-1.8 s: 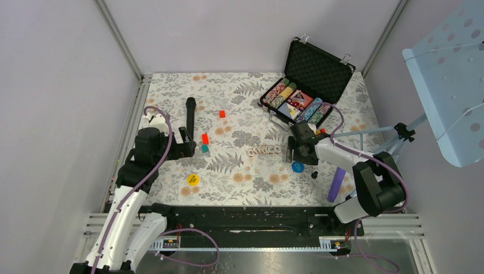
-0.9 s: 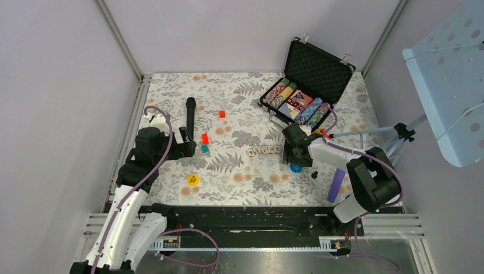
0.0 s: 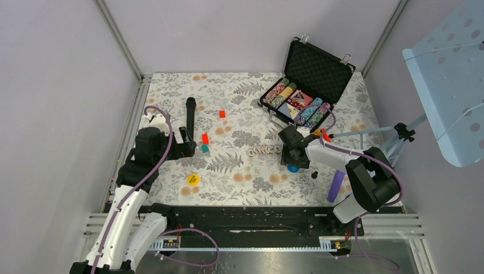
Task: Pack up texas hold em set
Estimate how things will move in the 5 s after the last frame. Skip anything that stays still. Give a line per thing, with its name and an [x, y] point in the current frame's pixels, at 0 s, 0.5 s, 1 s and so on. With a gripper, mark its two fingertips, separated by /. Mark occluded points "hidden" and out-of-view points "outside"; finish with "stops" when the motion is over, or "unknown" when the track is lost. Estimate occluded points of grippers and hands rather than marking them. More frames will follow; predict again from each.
blue round button: [293, 167] [292, 167] [291, 167] [294, 161] [294, 148] [292, 131] [291, 113] hidden hidden hidden [290, 109]
robot's left gripper: [173, 145]/[195, 143] [173, 145]/[195, 143] [173, 145]/[195, 143] [173, 145]/[195, 143] [173, 145]/[195, 143] [174, 146]/[196, 143] [174, 146]/[196, 144] [173, 146]/[195, 143] [170, 162]/[189, 151] [178, 176]/[195, 164] [180, 179]/[198, 169]
robot's right gripper: [287, 164]/[300, 166] [287, 166]/[299, 168] [287, 166]/[298, 167] [289, 163]/[301, 164] [294, 135]/[305, 137] [291, 101]/[301, 103] [286, 101]/[299, 102] [287, 111]/[302, 112] [273, 134]/[289, 136] [279, 148]/[295, 149] [279, 151]/[295, 152]

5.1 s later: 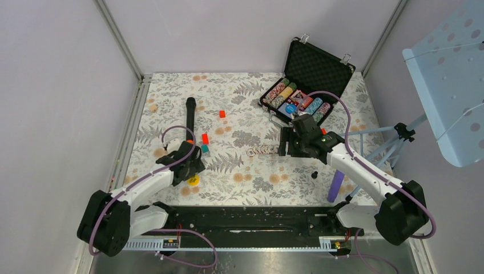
robot's left gripper: [181, 179]/[199, 168] [184, 178]/[200, 170] [189, 179]/[203, 174] [194, 179]/[205, 175] [195, 179]/[205, 176] [194, 180]/[208, 176] [196, 180]/[207, 177] [199, 176]/[209, 173] [194, 175]/[208, 171] [187, 181]/[200, 175] [190, 179]/[202, 175]

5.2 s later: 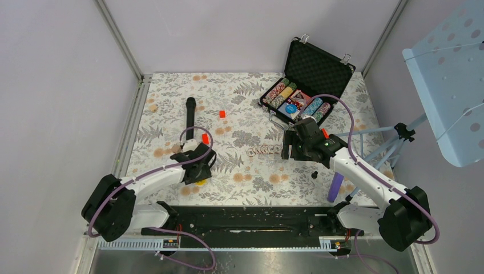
yellow round button: [200, 179] [202, 179] [202, 179] [207, 171] [219, 152] [245, 130] [270, 110] [286, 108] [297, 106] stops
robot's left gripper: [193, 179]/[205, 175] [194, 180]/[207, 176] [197, 179]/[207, 176] [198, 173]/[209, 171] [213, 151]/[224, 149] [240, 124]/[250, 124] [265, 108]/[275, 108] [288, 105]/[296, 102] [288, 103]/[298, 99] [283, 105]/[294, 101] [258, 91]/[272, 88]
robot's right gripper: [282, 155]/[299, 156] [282, 155]/[299, 156] [282, 155]/[299, 156] [282, 155]/[299, 156] [289, 153]/[307, 154] [300, 154]/[319, 156] [304, 157]/[323, 160] stops

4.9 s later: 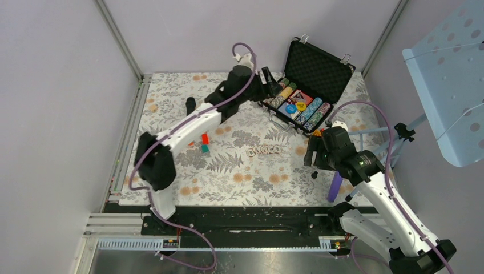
robot's left gripper: [267, 90]/[281, 87] [232, 129]/[246, 127] [234, 132]/[245, 131] [239, 140]/[247, 139] [243, 144]/[251, 143] [246, 144]/[254, 143] stops
robot's right gripper: [305, 159]/[324, 161] [297, 155]/[315, 158] [285, 147]/[301, 150] [281, 140]/[293, 143] [280, 140]/[288, 143] [280, 143]/[287, 146] [280, 146]/[287, 149] stops

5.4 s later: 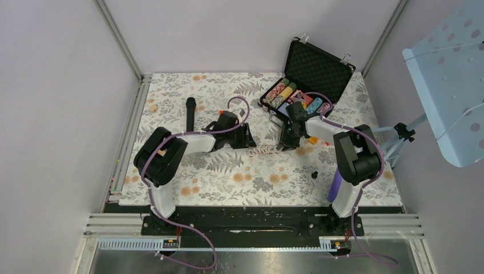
red and white poker chip: [277, 149] [275, 149] [273, 149] [271, 149] [270, 149] [269, 149] stops
robot's right gripper: [278, 148]/[283, 149] [277, 149]/[281, 150] [274, 149]/[279, 150] [271, 149]/[276, 150] [271, 149]/[275, 150] [270, 149]/[274, 149] stops

